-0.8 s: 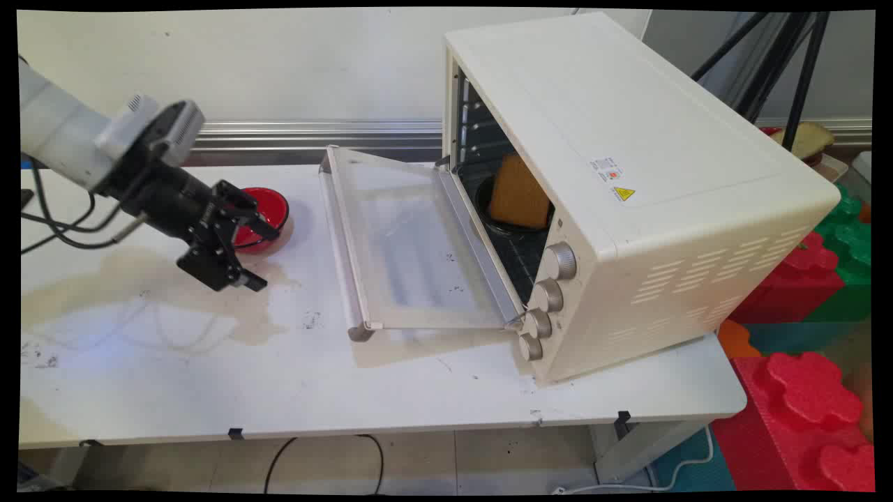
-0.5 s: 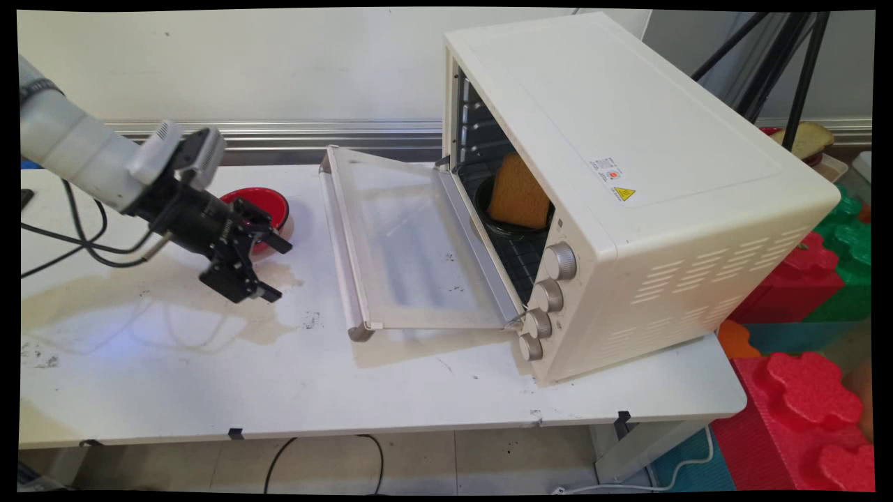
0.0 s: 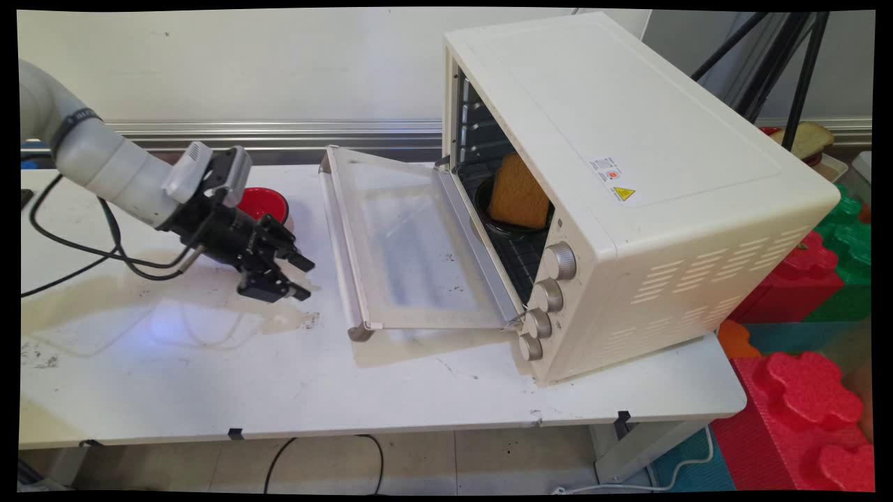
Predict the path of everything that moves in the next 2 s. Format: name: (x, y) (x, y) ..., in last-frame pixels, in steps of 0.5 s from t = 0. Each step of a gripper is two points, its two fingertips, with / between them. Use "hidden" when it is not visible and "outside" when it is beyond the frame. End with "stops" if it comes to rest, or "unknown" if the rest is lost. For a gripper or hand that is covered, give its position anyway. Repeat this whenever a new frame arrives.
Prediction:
glass oven door: (412, 243) (412, 243) (421, 230) (432, 217) (441, 205)
black robot gripper: (313, 266)/(308, 296) (333, 269)/(333, 277) (358, 242)/(357, 249) (382, 212)/(381, 219) (403, 187)/(402, 194)

